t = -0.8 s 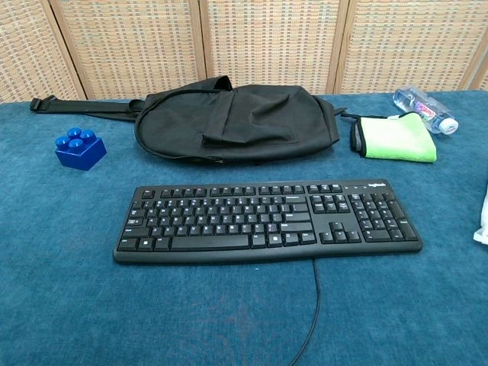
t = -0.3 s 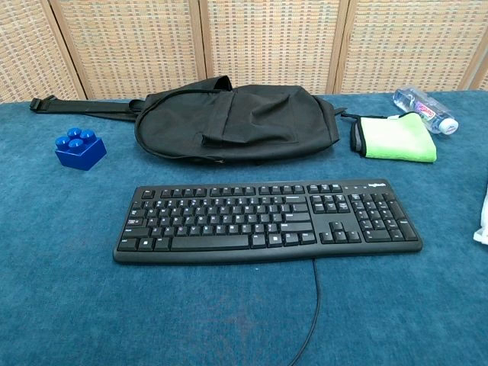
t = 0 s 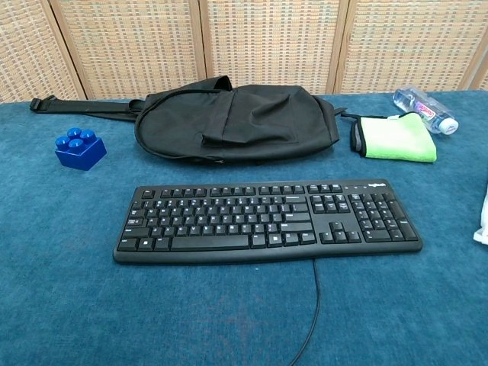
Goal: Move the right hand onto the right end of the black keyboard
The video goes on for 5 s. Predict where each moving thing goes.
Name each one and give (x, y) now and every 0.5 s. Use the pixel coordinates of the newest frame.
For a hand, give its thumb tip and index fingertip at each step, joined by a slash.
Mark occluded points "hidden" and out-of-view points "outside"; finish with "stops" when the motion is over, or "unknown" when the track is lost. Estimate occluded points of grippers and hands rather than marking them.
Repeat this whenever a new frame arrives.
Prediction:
right robot hand: outside outside outside (486, 177)/(444, 130) (473, 199)/(424, 160) (457, 204)/(409, 172) (447, 204)/(403, 178) (439, 206)/(397, 184) (431, 209)/(391, 188) (430, 212)/(391, 194) (427, 213)/(388, 194)

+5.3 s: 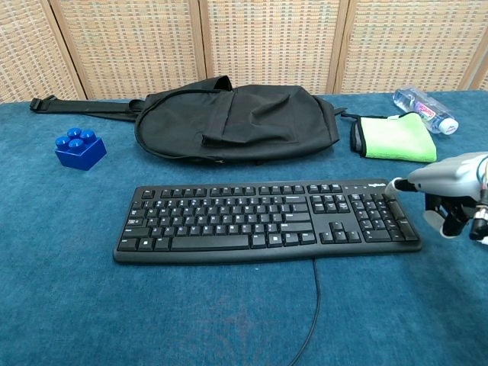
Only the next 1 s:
right robot hand: (425, 214)/(387, 194) (430, 172)/(387, 146) (486, 145)/(454, 104)

